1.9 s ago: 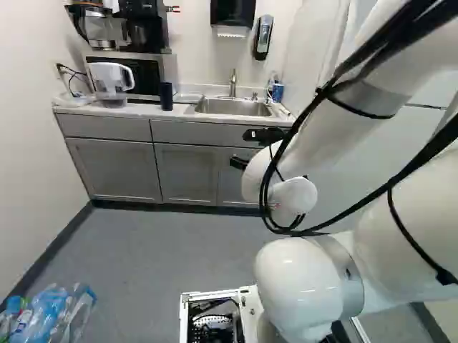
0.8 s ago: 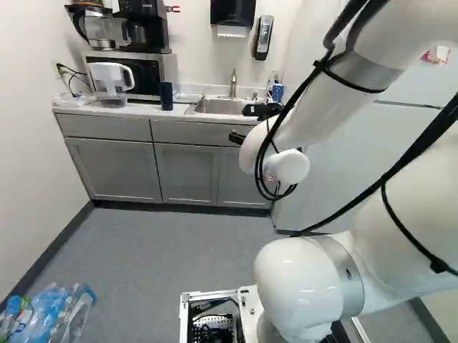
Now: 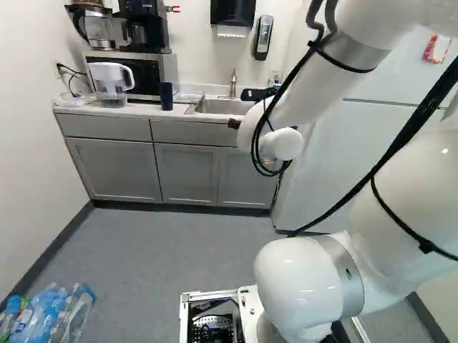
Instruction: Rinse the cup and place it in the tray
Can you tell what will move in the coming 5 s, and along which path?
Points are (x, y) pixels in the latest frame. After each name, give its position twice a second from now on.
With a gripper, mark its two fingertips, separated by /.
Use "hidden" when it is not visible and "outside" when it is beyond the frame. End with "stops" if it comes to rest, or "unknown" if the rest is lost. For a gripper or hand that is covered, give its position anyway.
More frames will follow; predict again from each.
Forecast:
dark blue cup: (166, 96) (166, 96) (166, 96) (166, 96) (166, 96) (166, 96) (166, 96) (166, 96) (166, 96) (161, 97) (154, 100)
black robot gripper: (230, 122)/(272, 124) (230, 117)/(272, 119) (230, 113)/(272, 115) (230, 107)/(272, 109) (230, 101)/(272, 104) (230, 96)/(272, 98) (230, 87)/(272, 89) (230, 77)/(273, 79) (230, 72)/(273, 74) stops

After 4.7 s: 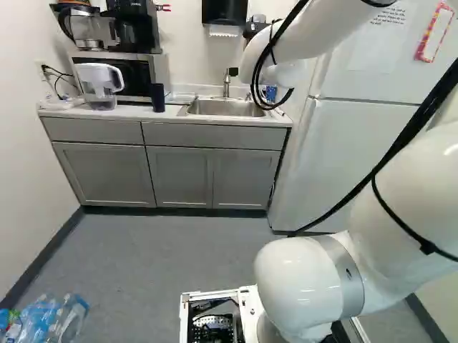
dark blue cup: (157, 98) (152, 101) (147, 104) (154, 106) (165, 108) (174, 111) (181, 114) (181, 115) stops
black robot gripper: (230, 71)/(273, 74) (230, 71)/(273, 74) (230, 71)/(273, 74) (230, 71)/(273, 74) (230, 71)/(273, 74) (230, 71)/(273, 74) (230, 71)/(273, 74) (232, 71)/(273, 74) (233, 71)/(274, 74) (235, 71)/(276, 74) (240, 71)/(280, 74)

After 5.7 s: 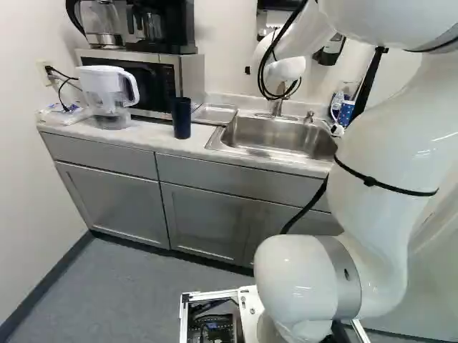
black robot gripper: (247, 71)/(286, 74) (249, 74)/(287, 77) (251, 78)/(288, 80) (253, 79)/(289, 82) (255, 77)/(291, 80) (257, 71)/(292, 74) (255, 71)/(291, 74) (249, 74)/(286, 77) (242, 77)/(281, 80) (237, 84)/(277, 88) (235, 98)/(276, 102)

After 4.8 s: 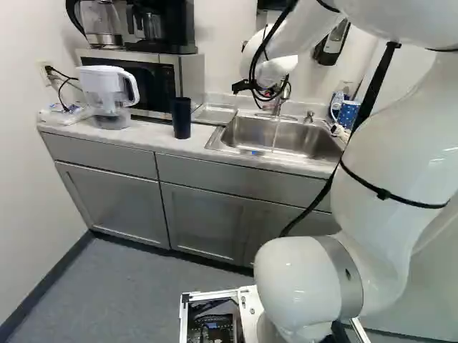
black robot gripper: (235, 93)/(276, 96) (238, 105)/(279, 109) (248, 112)/(288, 116) (258, 115)/(297, 119) (262, 116)/(301, 120) (261, 116)/(301, 120) (260, 116)/(300, 120) (254, 116)/(295, 120) (243, 116)/(284, 120) (232, 117)/(274, 120) (220, 117)/(262, 120)

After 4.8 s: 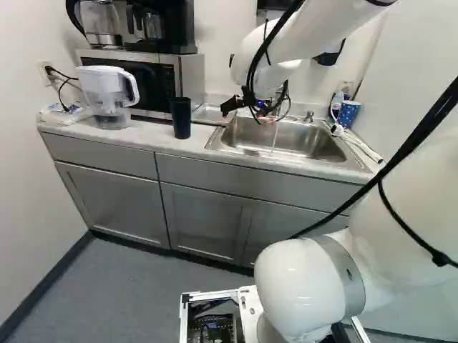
black robot gripper: (225, 117)/(267, 120) (213, 118)/(255, 120) (201, 118)/(244, 120) (188, 120)/(232, 121) (174, 121)/(219, 121) (168, 121)/(212, 121) (166, 118)/(210, 118) (165, 115)/(208, 115) (161, 115)/(205, 115) (159, 117)/(203, 116) (158, 118)/(201, 117)

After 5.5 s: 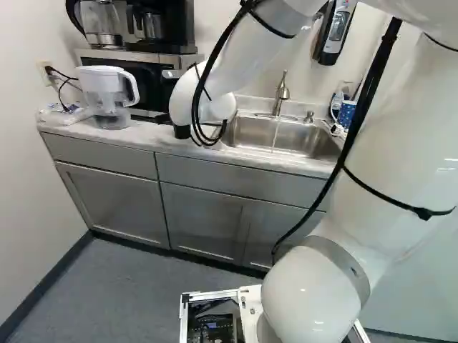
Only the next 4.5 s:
dark blue cup: (181, 118) (181, 118) (181, 118) (180, 118) (182, 116) (190, 107) (200, 98) (212, 91) (223, 90) (234, 91)
black robot gripper: (157, 119)/(200, 118) (157, 119)/(200, 118) (160, 116)/(200, 114) (170, 114)/(192, 114) (172, 112)/(193, 112) (180, 103)/(202, 103) (191, 93)/(212, 94) (202, 86)/(223, 88) (214, 85)/(235, 86) (225, 86)/(245, 87)

